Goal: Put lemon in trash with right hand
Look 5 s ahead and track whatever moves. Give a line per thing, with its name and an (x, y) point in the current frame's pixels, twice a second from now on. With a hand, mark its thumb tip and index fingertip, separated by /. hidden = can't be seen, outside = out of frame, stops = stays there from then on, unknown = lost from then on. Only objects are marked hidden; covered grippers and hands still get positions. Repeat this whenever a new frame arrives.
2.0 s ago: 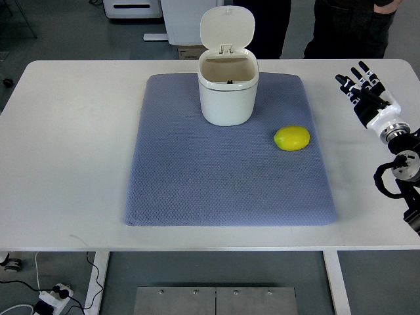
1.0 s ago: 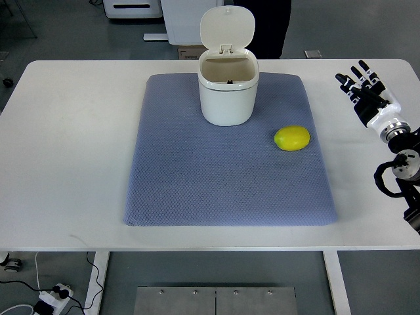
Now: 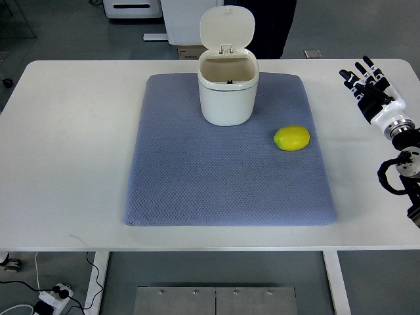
black and white robot hand: (341, 72)/(365, 57) (351, 63)/(376, 45) (359, 66)/(384, 40) (362, 56)/(385, 18) (355, 86)/(360, 37) (346, 90)/(339, 37) (341, 103)/(327, 53) (332, 111)/(310, 64) (316, 130)/(290, 97) (307, 138)/(279, 101) (304, 147)/(277, 113)

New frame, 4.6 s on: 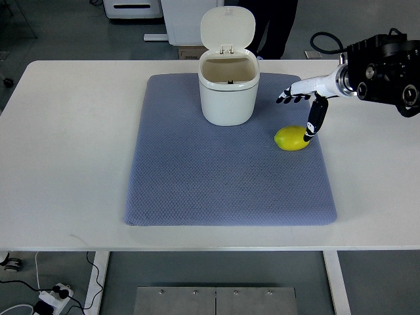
yellow lemon: (292, 138) (292, 138) (292, 138) (293, 138) (293, 136) (304, 107) (297, 76) (274, 54) (250, 45) (230, 49) (223, 52)
black and white robot hand: (306, 140)/(278, 102) (303, 149)/(277, 115) (301, 156)/(277, 128) (299, 153)/(279, 131) (297, 148)/(281, 128) (307, 120)/(294, 97) (300, 90)/(287, 65) (275, 70)/(264, 43) (251, 62)/(240, 33) (230, 65)/(222, 36) (223, 68)/(217, 39)

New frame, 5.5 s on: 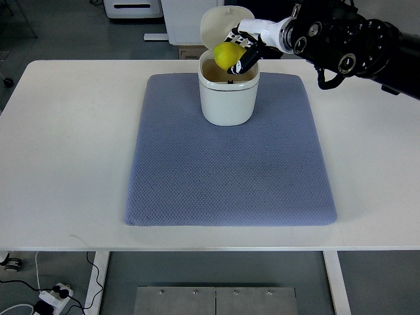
yellow lemon: (230, 56) (233, 51) (235, 69) hidden hidden hidden hidden hidden hidden hidden hidden
black and white robot hand: (229, 72)/(224, 43) (232, 67)/(227, 38) (235, 70)/(224, 44) (236, 65)/(224, 51) (246, 60)/(237, 48) (268, 54)/(268, 30) (290, 49)/(299, 11) (304, 43)/(322, 1) (308, 40)/(331, 11) (316, 43)/(338, 31) (323, 49)/(345, 43)

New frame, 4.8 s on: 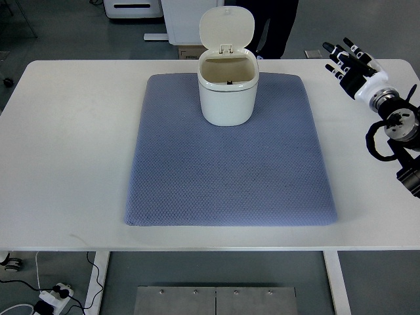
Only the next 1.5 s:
black and white robot hand: (324, 45)/(345, 39) (322, 56)/(345, 49) (319, 68)/(345, 59) (318, 77)/(345, 66)

